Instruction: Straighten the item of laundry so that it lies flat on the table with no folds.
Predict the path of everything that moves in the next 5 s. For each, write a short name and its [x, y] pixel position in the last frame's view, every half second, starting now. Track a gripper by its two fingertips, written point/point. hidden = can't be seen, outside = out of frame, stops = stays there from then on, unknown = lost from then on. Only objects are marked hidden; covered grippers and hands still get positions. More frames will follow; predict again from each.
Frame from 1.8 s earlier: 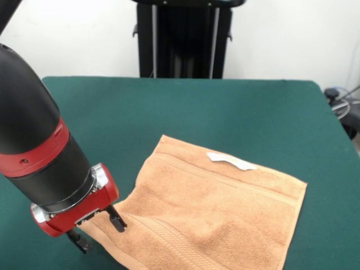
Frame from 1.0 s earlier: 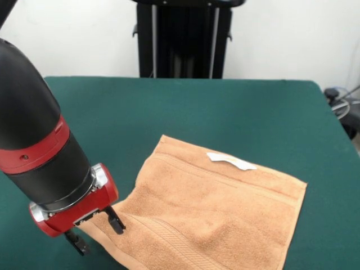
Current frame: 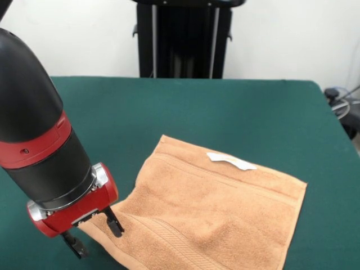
gripper: [118, 237]/[92, 254] [120, 237]/[95, 254] [122, 242]/[97, 259] [128, 253]/[103, 268] [128, 251]/[104, 266] [123, 255]/[98, 269] [115, 261]/outside [116, 262]/outside [114, 267]/outside [114, 268]/outside [108, 266]/outside

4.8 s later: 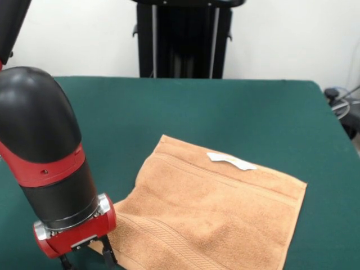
gripper: [111, 268]/outside [105, 258]/outside [95, 237]/[65, 253] [96, 230]/[65, 246] [117, 219]/[91, 235] [139, 203]/[116, 219] [138, 201]/[115, 216] [139, 201]/[116, 217] [138, 206]/[115, 221] [146, 214]/[124, 229] [153, 221]/[132, 236]

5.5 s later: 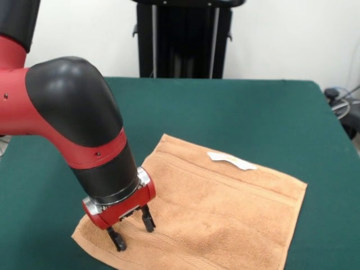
gripper: [150, 232]/[129, 247] [150, 233]/[129, 248] [149, 236]/[128, 251] [149, 238]/[127, 253] [147, 227]/[126, 242] [146, 200]/[123, 215] [136, 170]/[109, 186] [123, 166]/[95, 180] [120, 166]/[92, 180] [123, 167]/[95, 181] [135, 177]/[110, 192]

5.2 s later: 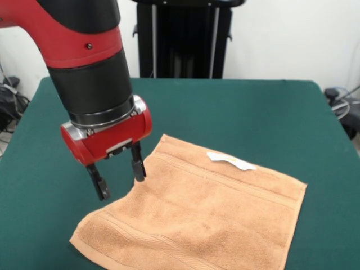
gripper: [140, 180]/[115, 195] [144, 190]/[119, 204] [145, 195]/[121, 210] [145, 195]/[121, 210] [151, 199]/[128, 213] [152, 205]/[129, 219] [145, 202]/[122, 215] [133, 175]/[107, 187] [126, 139]/[96, 150] [125, 142]/[96, 153] [130, 165]/[102, 177]

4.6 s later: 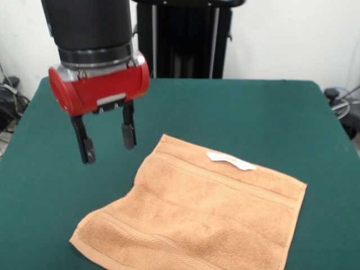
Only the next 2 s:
gripper: [129, 149]/[100, 160] [127, 168]/[100, 179] [113, 159]/[86, 168] [103, 148]/[75, 156] [105, 148]/[76, 156]

